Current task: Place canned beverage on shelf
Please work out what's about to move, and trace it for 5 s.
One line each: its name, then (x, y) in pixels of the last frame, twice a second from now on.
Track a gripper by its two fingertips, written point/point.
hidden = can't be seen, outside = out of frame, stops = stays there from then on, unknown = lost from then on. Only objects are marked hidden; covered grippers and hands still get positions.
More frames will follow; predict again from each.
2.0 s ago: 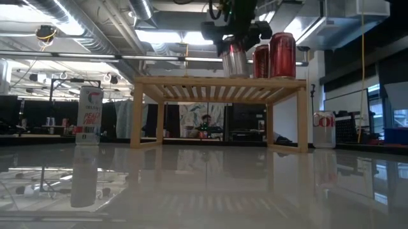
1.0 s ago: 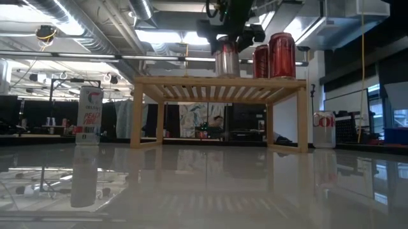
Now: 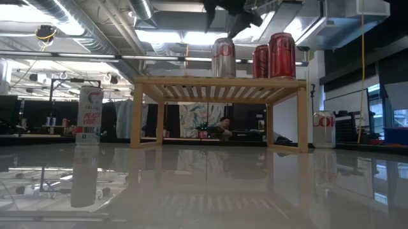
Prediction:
silver Diet Coke can: (224, 60) (223, 60) (222, 59) (225, 59) (230, 60) (235, 61) stops
robot's right gripper: (207, 35)/(228, 42) (210, 40)/(230, 49) (210, 46)/(231, 54) (213, 50)/(232, 56) (220, 43)/(236, 48) (226, 51)/(242, 54) (224, 51)/(244, 54) (225, 49)/(244, 53) (236, 27)/(254, 31) (266, 31)/(284, 34) (299, 72)/(316, 68)

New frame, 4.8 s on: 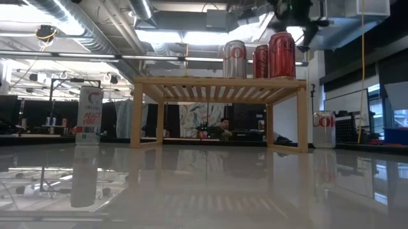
robot's left gripper: outside outside (119, 6)/outside stops
robot's right gripper: (285, 55)/(303, 54) (308, 89)/(325, 86) (311, 105)/(326, 102) (312, 111)/(325, 108) (310, 112)/(325, 109) (312, 114)/(326, 111) (313, 115)/(326, 112) (311, 113)/(323, 112) (311, 111)/(324, 110) (313, 107)/(327, 105) (313, 108)/(326, 105)

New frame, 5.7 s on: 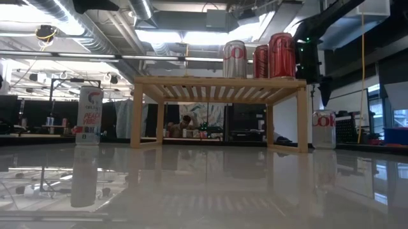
silver Diet Coke can: (324, 130) (324, 129) (324, 129) (320, 129) (323, 129) (325, 129) (323, 114) (329, 96) (323, 82) (323, 75) (329, 63)
red Coca-Cola can: (282, 56) (282, 56) (282, 56) (282, 56) (282, 56) (282, 56) (282, 56) (282, 56) (279, 55) (273, 53) (271, 52)
robot's left gripper: (119, 9)/outside (119, 9)/outside (119, 9)/outside (119, 9)/outside (119, 9)/outside (119, 9)/outside (120, 9)/outside (119, 9)/outside (119, 7)/outside (115, 2)/outside (113, 1)/outside
robot's right gripper: (305, 109)/(325, 106) (309, 113)/(325, 110) (313, 116)/(327, 112) (311, 116)/(327, 115) (314, 119)/(330, 117) (317, 119)/(331, 117) (317, 103)/(330, 102) (323, 84)/(337, 83) (315, 68)/(331, 70) (315, 60)/(331, 63) (317, 52)/(334, 57)

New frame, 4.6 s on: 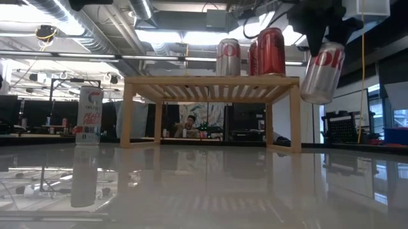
silver Diet Coke can: (323, 73) (332, 59) (315, 46) (227, 33) (239, 72) (239, 97) (238, 109) stops
robot's left gripper: (113, 3)/outside (112, 1)/outside outside outside outside outside outside outside outside (112, 6)/outside (111, 7)/outside
robot's right gripper: (315, 57)/(332, 61) (322, 47)/(339, 53) (318, 19)/(335, 35) (232, 4)/(249, 33) (230, 38)/(251, 55) (240, 80)/(261, 89) (228, 77)/(257, 90) (219, 73)/(250, 88) outside/(234, 31) outside (259, 8)/(299, 48)

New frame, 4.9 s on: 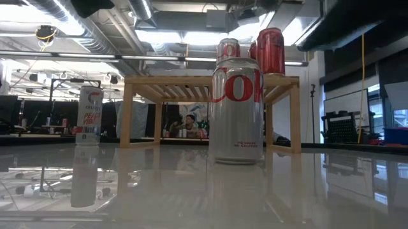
silver Diet Coke can: (237, 111) (237, 111) (237, 111) (237, 111) (236, 111) (235, 111) (226, 92) (205, 45) (210, 29) (226, 42) (230, 51)
robot's left gripper: (112, 7)/outside (110, 7)/outside (109, 6)/outside (108, 5)/outside (108, 6)/outside (119, 41)/(104, 3) (119, 44)/(103, 4) outside outside outside outside
robot's right gripper: (263, 7)/(303, 46) (242, 21)/(284, 55) (218, 50)/(270, 83) (233, 95)/(274, 110) (219, 112)/(258, 119) (209, 117)/(246, 120) (211, 114)/(242, 116) (177, 36)/(209, 49) (203, 23)/(227, 27) (215, 45)/(237, 47) (221, 58)/(242, 58)

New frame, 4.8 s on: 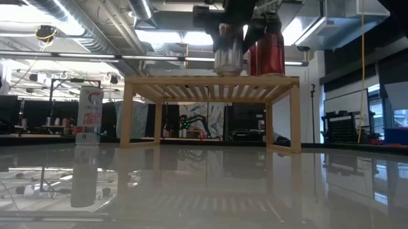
robot's right gripper: (218, 52)/(240, 53) (220, 60)/(244, 60) (219, 52)/(246, 53) (214, 24)/(239, 28) outside outside outside outside outside stops

